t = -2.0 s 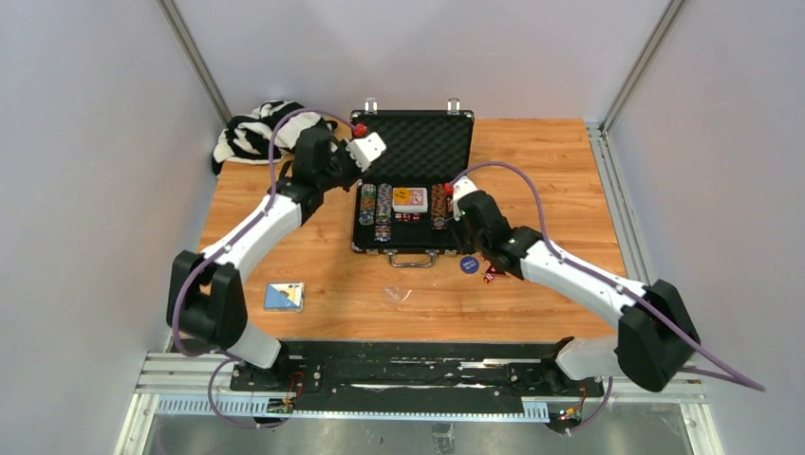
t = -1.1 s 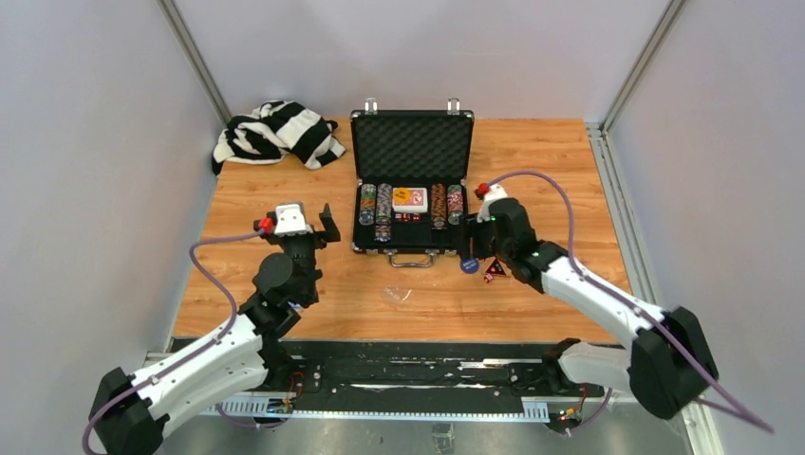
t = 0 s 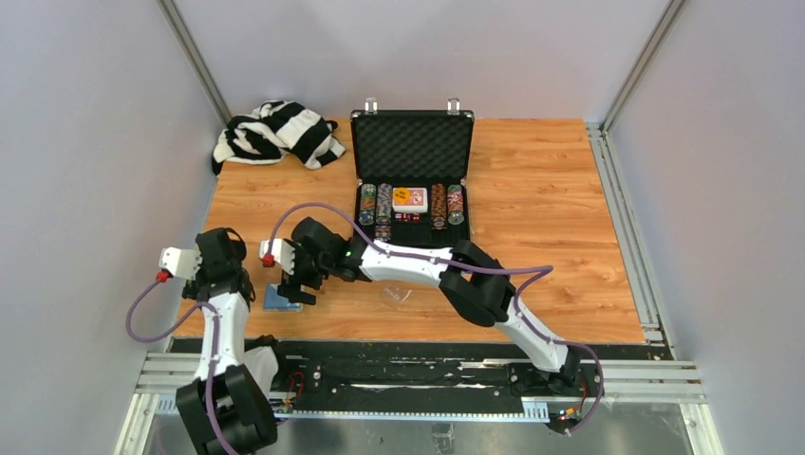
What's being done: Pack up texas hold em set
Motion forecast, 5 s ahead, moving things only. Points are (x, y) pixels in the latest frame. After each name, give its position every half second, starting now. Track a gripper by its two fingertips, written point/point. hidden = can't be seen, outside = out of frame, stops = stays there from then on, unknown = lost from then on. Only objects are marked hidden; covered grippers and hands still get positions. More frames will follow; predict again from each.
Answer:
blue card deck: (284, 297) (285, 297) (294, 294) (331, 270) (346, 258) (361, 245) (366, 239) (367, 236) (368, 222) (398, 220) (402, 224)
robot's left gripper: (217, 283)/(225, 248) (213, 280)/(220, 244) (219, 274)/(227, 238) (248, 251)/(263, 223) (313, 230)/(323, 215) (349, 242)/(354, 229) (364, 245)/(365, 235) (364, 239)/(364, 236) (356, 220)/(358, 217) (388, 215)/(392, 212) (396, 219)/(400, 217)
robot's right gripper: (290, 302)/(292, 272) (292, 311)/(292, 281) (304, 307)/(304, 285) (337, 283)/(340, 259) (365, 262)/(371, 238) (376, 255)/(382, 231) (375, 256)/(382, 233) (376, 256)/(383, 233) (406, 234)/(427, 213) (422, 229)/(447, 212) (425, 230)/(450, 214)

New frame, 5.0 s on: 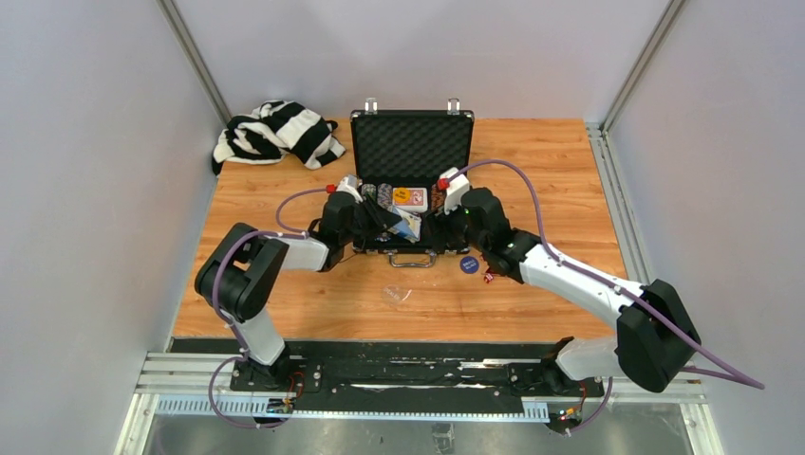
robot's left gripper: (396, 219)/(400, 217) (404, 216)/(408, 214) (402, 220)/(406, 218) (408, 217)/(412, 215) (404, 226)/(413, 221) (398, 231)/(412, 225) (393, 224)/(414, 219) (382, 221)/(403, 217) (384, 222)/(406, 220) (392, 224)/(413, 222) (392, 226)/(414, 225)

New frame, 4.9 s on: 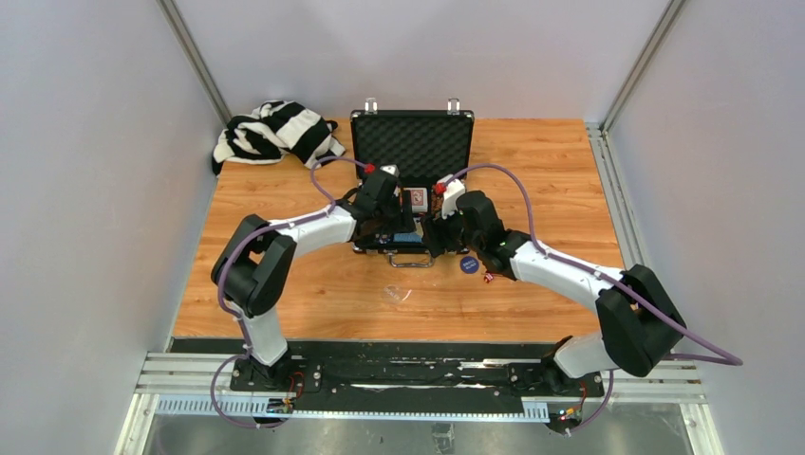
robot's left gripper: (393, 226)/(414, 225) (370, 207)/(394, 206) (351, 223)/(375, 221) (351, 221)/(384, 219) (372, 233)/(403, 236) (374, 231)/(403, 235) (376, 232)/(405, 235) (378, 234)/(405, 236) (378, 234)/(405, 237) (378, 235)/(405, 237) (358, 230)/(386, 230)
robot's right gripper: (423, 238)/(448, 223) (422, 201)/(422, 201) (414, 220)/(414, 220) (422, 204)/(437, 198) (461, 242)/(483, 236) (472, 256)/(491, 252) (474, 254)/(486, 252) (476, 257)/(488, 255) (480, 257)/(485, 256) (478, 247)/(484, 246) (438, 210)/(443, 208)

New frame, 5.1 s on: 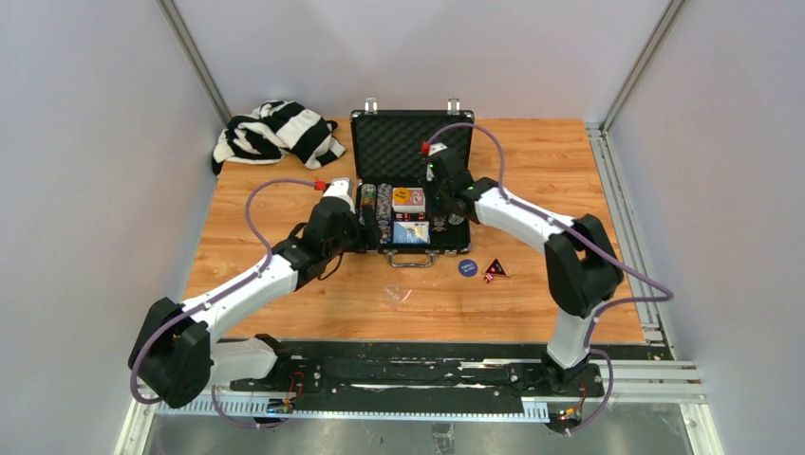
robot's left gripper: (353, 232)/(381, 231) (342, 235)/(370, 232) (343, 235)/(371, 233) (343, 237)/(371, 235) (352, 241)/(380, 241) (362, 246)/(391, 247) (362, 245)/(390, 246) (362, 245)/(390, 246) (359, 246)/(387, 247) (354, 244)/(383, 244) (353, 243)/(381, 243)
robot's right gripper: (427, 209)/(432, 207) (412, 210)/(416, 208) (410, 212)/(415, 210) (409, 208)/(421, 203) (452, 239)/(470, 232) (476, 276)/(496, 270) (480, 278)/(493, 275) (482, 276)/(487, 275) (462, 240)/(467, 239) (434, 214)/(439, 213) (426, 212)/(433, 209)

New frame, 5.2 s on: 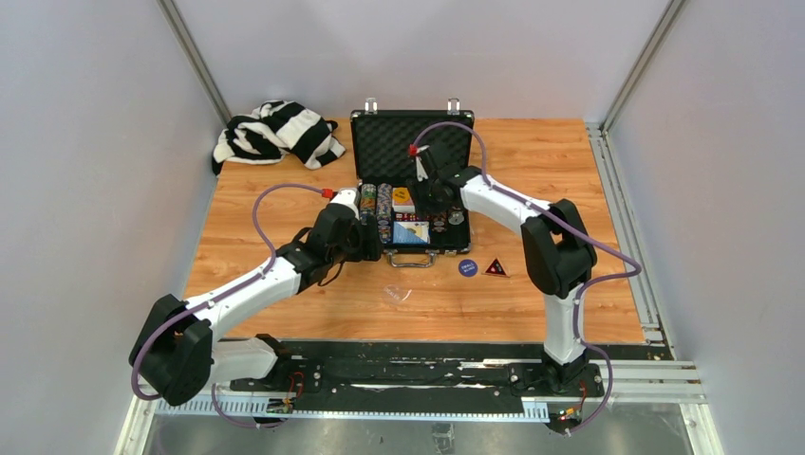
blue round blind button: (468, 268) (468, 268) (468, 268) (468, 268) (468, 268) hidden hidden hidden hidden hidden (415, 212)
robot's right gripper: (418, 214)/(434, 208) (426, 210)/(427, 210) (427, 215)/(428, 215) (447, 239)/(471, 230) (457, 274)/(482, 264) (455, 274)/(477, 266) (456, 269)/(471, 264) (461, 270)/(475, 265) (443, 240)/(457, 234) (414, 212)/(428, 206) (405, 214)/(429, 203)

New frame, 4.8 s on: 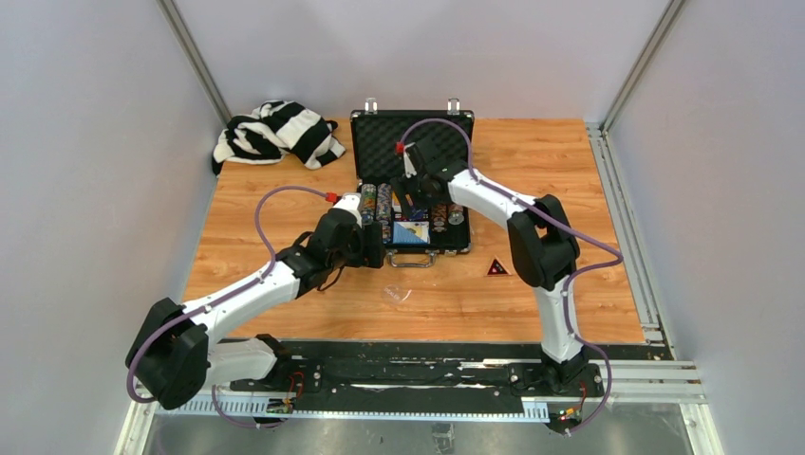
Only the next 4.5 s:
clear round dealer button: (394, 295) (394, 295) (394, 295) hidden hidden hidden hidden hidden hidden (404, 201)
robot's left gripper: (351, 247)/(385, 250) (344, 245)/(377, 246) (324, 250)/(357, 245) (326, 252)/(358, 247) (326, 253)/(358, 249) (326, 253)/(358, 249) (327, 252)/(359, 248) (329, 255)/(361, 251) (331, 254)/(362, 251) (351, 256)/(382, 258)
robot's right gripper: (403, 214)/(425, 203) (407, 243)/(429, 229) (385, 293)/(404, 275) (381, 301)/(399, 284) (383, 300)/(397, 287) (385, 296)/(399, 283) (381, 256)/(396, 244) (397, 232)/(411, 222) (404, 230)/(425, 217) (478, 256)/(503, 249)

